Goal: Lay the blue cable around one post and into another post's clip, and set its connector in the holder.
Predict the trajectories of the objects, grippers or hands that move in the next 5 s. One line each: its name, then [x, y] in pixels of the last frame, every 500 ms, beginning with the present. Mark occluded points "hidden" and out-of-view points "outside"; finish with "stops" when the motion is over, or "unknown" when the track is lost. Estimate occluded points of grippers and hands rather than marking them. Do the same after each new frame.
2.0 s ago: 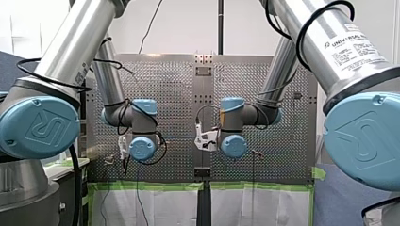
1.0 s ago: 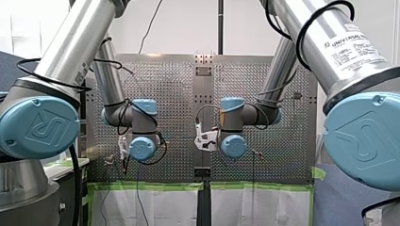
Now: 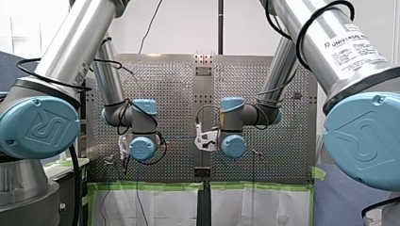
blue cable: [164, 140] [164, 143] [165, 145] [165, 147] [164, 145] [158, 135] [150, 123] [145, 109] [138, 98] [129, 91] [121, 84]
robot's left gripper: [157, 138] [157, 138] [157, 139] [160, 143] [161, 142] [159, 129] [149, 116] [143, 96] [135, 84] [126, 68] [119, 57]
robot's right gripper: [217, 134] [215, 146] [215, 148] [215, 148] [211, 143] [197, 116] [196, 94] [191, 85] [190, 71] [186, 59] [182, 54]

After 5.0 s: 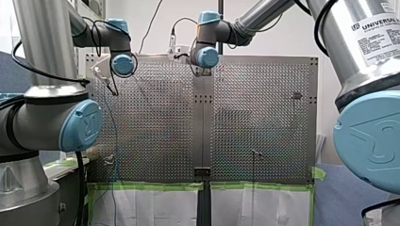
blue cable: [121, 84] [116, 82] [110, 81] [109, 83] [110, 85] [111, 87] [112, 89] [114, 89] [115, 88] [118, 83] [124, 83]
robot's left gripper: [119, 57] [113, 56] [101, 50] [104, 61] [106, 67] [108, 73] [112, 81] [116, 83] [113, 87] [114, 82] [115, 85]
robot's right gripper: [182, 54] [179, 51] [176, 57] [177, 53] [181, 56] [182, 62] [186, 68] [194, 81] [200, 93] [207, 107] [220, 114]

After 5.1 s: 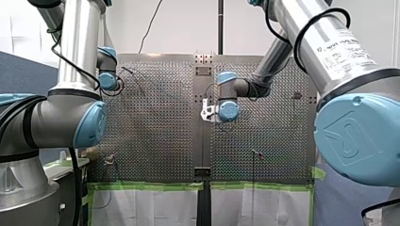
blue cable: [125, 83] [133, 86] [143, 91] [155, 98] [165, 103] [170, 107] [173, 111] [171, 117] [168, 120] stops
robot's right gripper: [223, 116] [240, 124] [265, 137] [282, 161] [305, 183] [319, 187] [320, 189] [314, 201] [307, 221] [297, 206] [298, 194]

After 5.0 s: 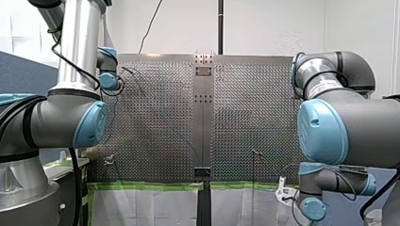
robot's right gripper: [298, 194] [300, 177] [296, 158] [297, 144] [297, 151] [294, 152] stops

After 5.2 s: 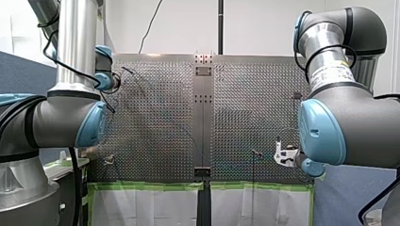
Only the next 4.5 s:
robot's left gripper: [116, 82] [117, 76] [108, 71] [98, 48] [104, 43] [112, 41] [120, 53] [123, 54] [122, 60] [120, 64]

